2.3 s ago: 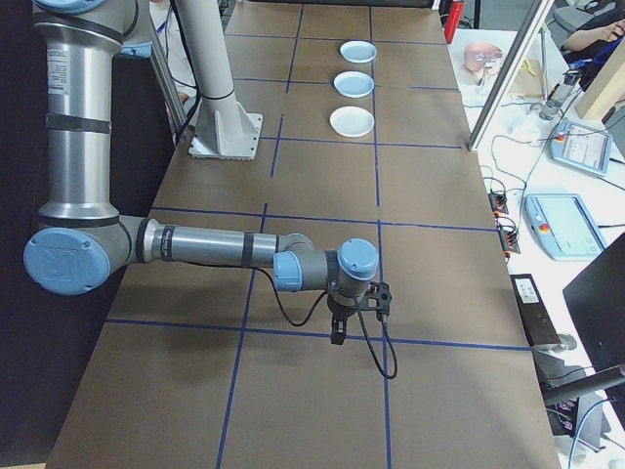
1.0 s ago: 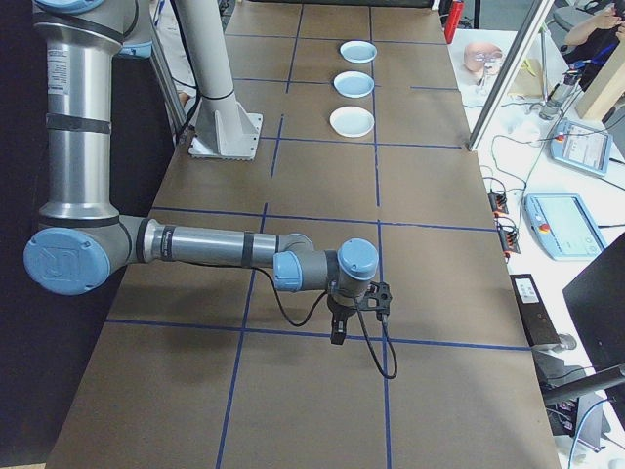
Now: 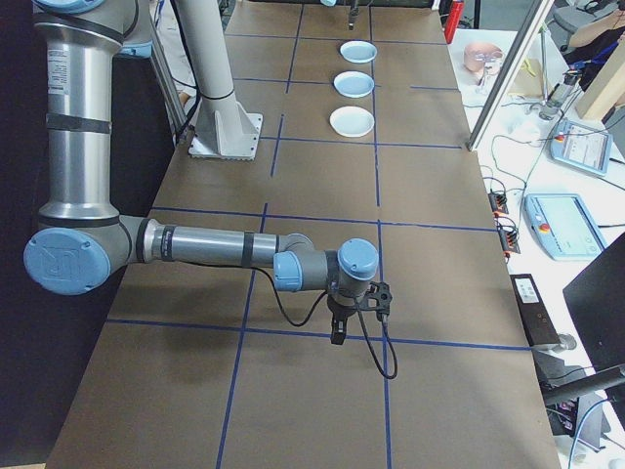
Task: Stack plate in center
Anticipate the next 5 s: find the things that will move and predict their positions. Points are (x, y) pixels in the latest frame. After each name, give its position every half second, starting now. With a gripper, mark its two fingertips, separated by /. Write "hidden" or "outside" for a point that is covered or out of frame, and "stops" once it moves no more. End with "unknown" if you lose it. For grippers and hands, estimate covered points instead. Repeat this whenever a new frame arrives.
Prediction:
light blue plate: (358, 52) (358, 52) (358, 52) (358, 52) (358, 52) (358, 52) (357, 52) (357, 53) (352, 54) (350, 61) (351, 72)
right gripper: (351, 30)/(351, 27) (356, 37)/(356, 34) (357, 40)/(357, 37) (357, 42)/(357, 39) (357, 44)/(357, 41) (357, 44)/(357, 41) (357, 44)/(357, 42) (357, 44)/(357, 42) (354, 47)/(354, 45) (353, 54)/(353, 52) (354, 64)/(354, 62)

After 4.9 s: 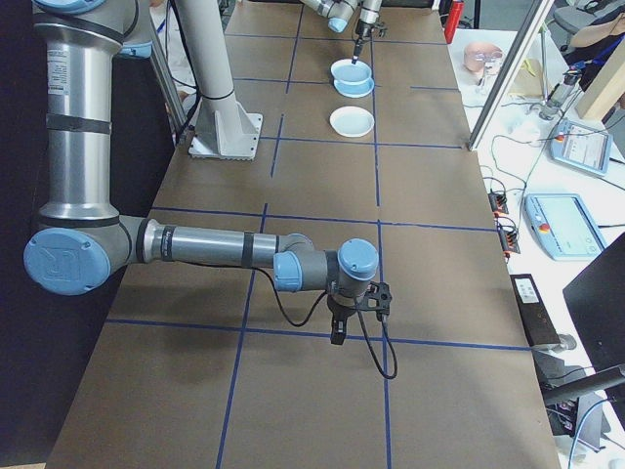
white plate: (352, 121) (352, 121) (352, 121) (352, 121) (352, 121) (352, 121) (352, 121) (352, 121) (352, 121) (352, 121) (363, 110)
right gripper: (353, 64)/(353, 62) (356, 67)/(356, 65) (358, 70)/(358, 68) (358, 74)/(359, 71) (356, 80)/(357, 77) (345, 98)/(346, 94) (343, 107)/(344, 103) (349, 107)/(350, 103) (352, 108)/(352, 105) (352, 111)/(352, 108) (361, 100)/(361, 98)

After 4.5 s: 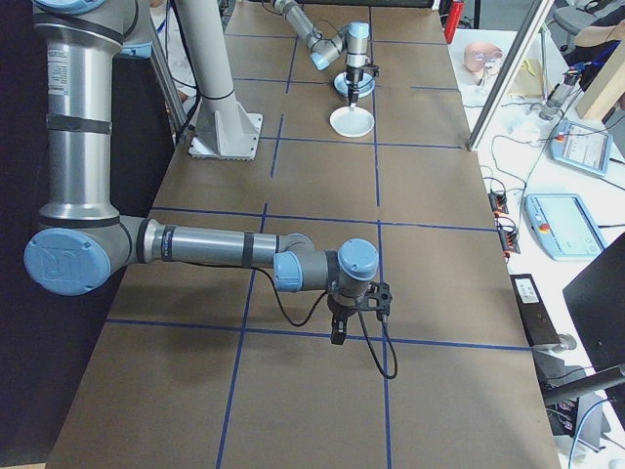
white plate: (352, 121) (363, 110) (374, 100) (369, 88) (362, 82) (358, 80) (353, 78) stops
right gripper: (352, 111)/(352, 108) (361, 100)/(361, 98) (371, 89)/(371, 87) (367, 77)/(367, 75) (362, 72)/(362, 70) (358, 69)/(358, 67) (355, 67)/(355, 65) (355, 68)/(355, 65) (355, 68)/(355, 65) (361, 58)/(361, 54) (364, 51)/(364, 47)

